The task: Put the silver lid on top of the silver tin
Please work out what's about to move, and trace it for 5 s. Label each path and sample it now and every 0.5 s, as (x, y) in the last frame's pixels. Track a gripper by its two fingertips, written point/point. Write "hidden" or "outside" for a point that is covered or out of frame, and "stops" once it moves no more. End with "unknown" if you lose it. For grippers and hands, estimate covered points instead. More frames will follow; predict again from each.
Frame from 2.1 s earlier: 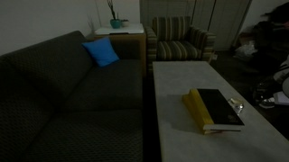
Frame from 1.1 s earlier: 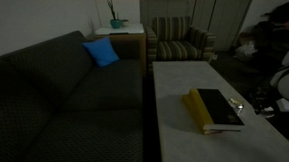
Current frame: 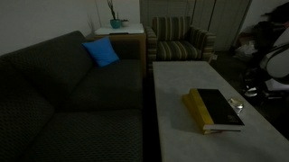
silver lid: (251, 92) (248, 92) (244, 94) (240, 99) (240, 100) (239, 101) (238, 102) (239, 101) (239, 99) (241, 95) (242, 90)
gripper: (256, 92)/(243, 93) (249, 87)/(238, 89) (251, 95)/(238, 96) (246, 98)/(234, 99) (247, 99)/(235, 100) (245, 100)/(234, 101) (245, 101)/(234, 102) (246, 101)/(234, 101) (247, 99)/(235, 99) (247, 98)/(235, 99) (247, 88)/(234, 89)

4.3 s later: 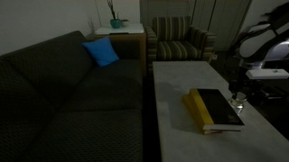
silver lid: (240, 98) (241, 93) (243, 88) (244, 84) (244, 92) (243, 99) (240, 99) (240, 99) (242, 98) (241, 94) (240, 89)
gripper: (247, 98)/(235, 99) (247, 97)/(235, 97) (247, 80)/(234, 80) (251, 85)/(237, 85) (251, 95)/(237, 94) (251, 102)/(236, 101) (249, 103)/(235, 102) (247, 99)/(234, 99) (250, 99)/(236, 99) (252, 95)/(239, 96) (248, 88)/(236, 91)

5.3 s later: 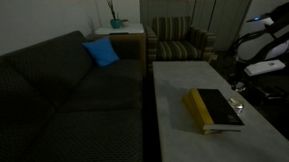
silver lid: (239, 87) (239, 95) (239, 102) (239, 105) (239, 104) (240, 104) (242, 105) (242, 106) (242, 105) (242, 103) (244, 100)
gripper: (244, 86)/(233, 89) (234, 92)/(226, 95) (242, 101)/(234, 102) (244, 103)/(234, 103) (243, 102)/(232, 102) (248, 102)/(236, 102) (251, 106)/(238, 106) (250, 106)/(237, 106) (250, 105)/(237, 105) (250, 103)/(237, 103) (252, 101)/(239, 101)

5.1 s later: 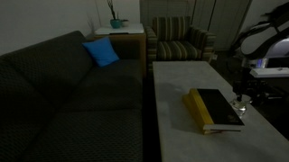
silver lid: (245, 100) (248, 102) (248, 101) (246, 102) (243, 103) (239, 105) (238, 105) stops
gripper: (252, 101)/(240, 101) (256, 102)/(243, 103) (254, 101)/(243, 103) (249, 99)/(238, 101) (240, 101)/(230, 104) (241, 102)/(230, 103) (240, 101)/(229, 103) (238, 101)/(227, 102) (238, 102)/(228, 103) (241, 100)/(230, 101) (245, 97)/(234, 98)

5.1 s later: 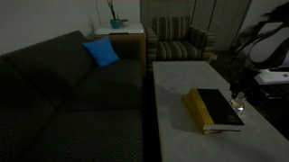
gripper: (245, 97)/(234, 98) (244, 101)/(232, 102) (242, 104)/(231, 105) (241, 103)/(229, 103) (240, 103)/(229, 103) (243, 104)/(231, 103) (243, 101)/(230, 101) stops

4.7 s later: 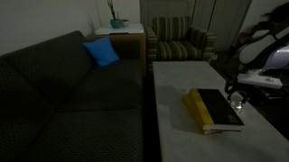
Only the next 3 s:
silver lid: (235, 104) (237, 105) (238, 106) (239, 106) stops
silver tin: (235, 107) (236, 108) (237, 109) (239, 110) stops
gripper: (242, 102)/(229, 100) (243, 103)/(230, 100) (245, 104)/(231, 101) (248, 106)/(234, 102) (253, 107)/(233, 102) (254, 107)/(234, 105) (264, 111)/(244, 114)

